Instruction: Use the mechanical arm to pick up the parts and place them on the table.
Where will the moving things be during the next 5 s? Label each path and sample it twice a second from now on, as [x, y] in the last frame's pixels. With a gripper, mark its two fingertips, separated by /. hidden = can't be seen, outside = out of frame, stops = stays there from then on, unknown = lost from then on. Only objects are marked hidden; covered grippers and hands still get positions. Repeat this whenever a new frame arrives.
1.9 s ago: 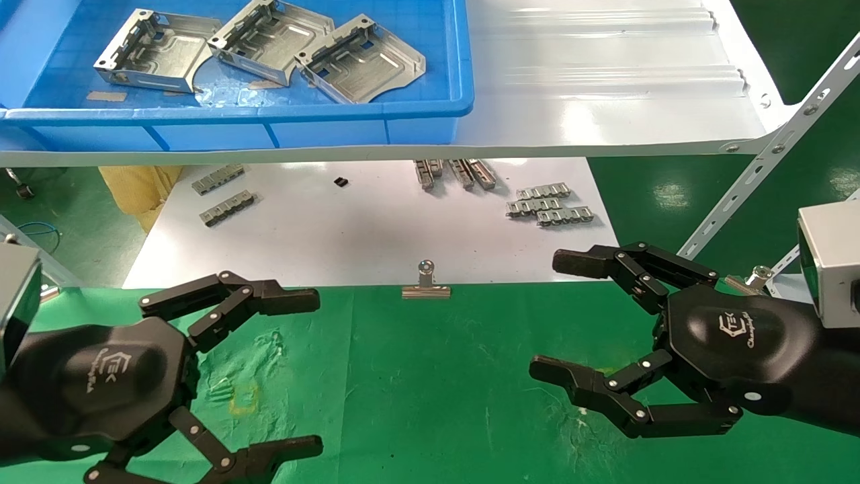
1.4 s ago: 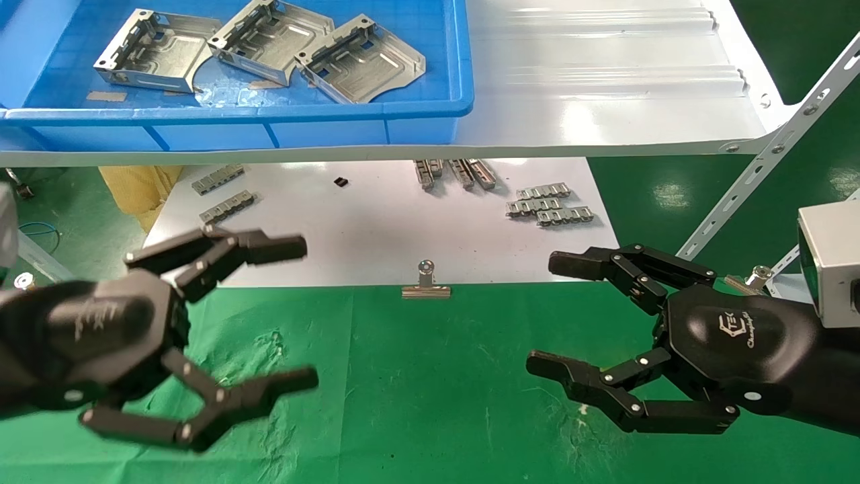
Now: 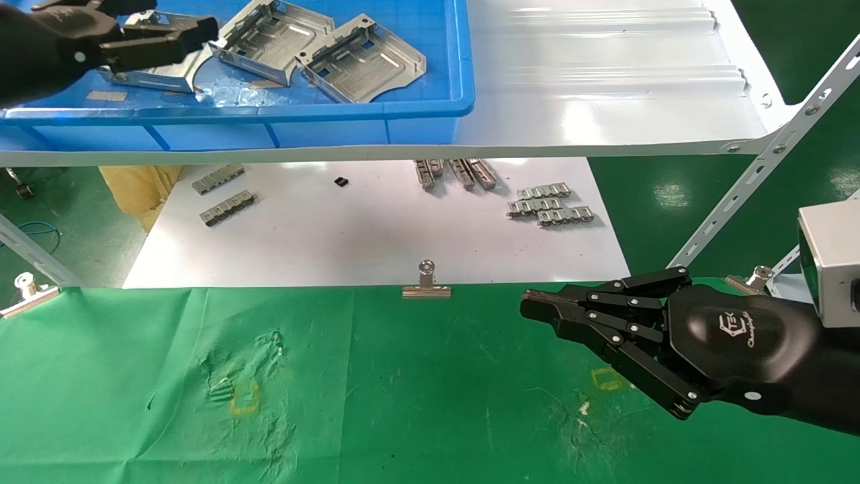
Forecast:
silver stamped metal bracket: [159, 51] [159, 51] [159, 51] [159, 51] [154, 38] [150, 25] hidden [246, 42] [266, 296] [250, 405] [257, 405]
left gripper: [168, 0]/[216, 27] [167, 0]/[189, 12] [165, 13]/[175, 22] [164, 42]/[171, 48] [151, 26]/[157, 33] [138, 11]/[144, 17] outside [236, 0]/[243, 4] [288, 231]/[293, 248] [275, 351]/[278, 368] [278, 355]/[279, 372]

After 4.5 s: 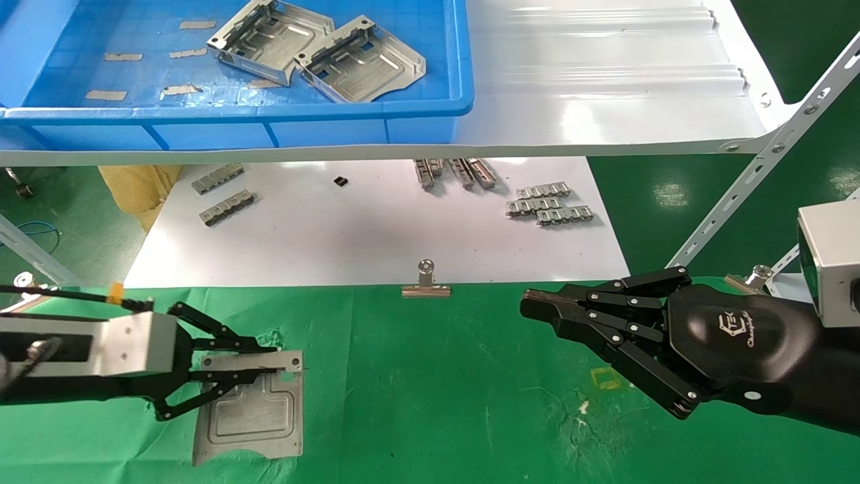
silver stamped metal bracket: [250, 405] [257, 405] [243, 407] [238, 409] [231, 421] stops
left gripper: [275, 351]/[278, 368] [278, 355]/[279, 372] [267, 360]/[271, 374] [265, 348]/[269, 378] [257, 329]/[259, 386] [255, 315]/[255, 391] [265, 326]/[264, 420] [284, 328]/[284, 432] [300, 317]/[306, 429] [313, 309]/[320, 432] [316, 303]/[320, 443]
right gripper: [524, 296]/[520, 308] [524, 296]/[520, 308] [524, 296]/[520, 308] [524, 296]/[520, 308] [524, 296]/[520, 308] [524, 296]/[520, 308] [524, 296]/[520, 308] [524, 296]/[520, 308] [527, 285]/[517, 324] [542, 268]/[521, 351] [549, 263]/[527, 361]

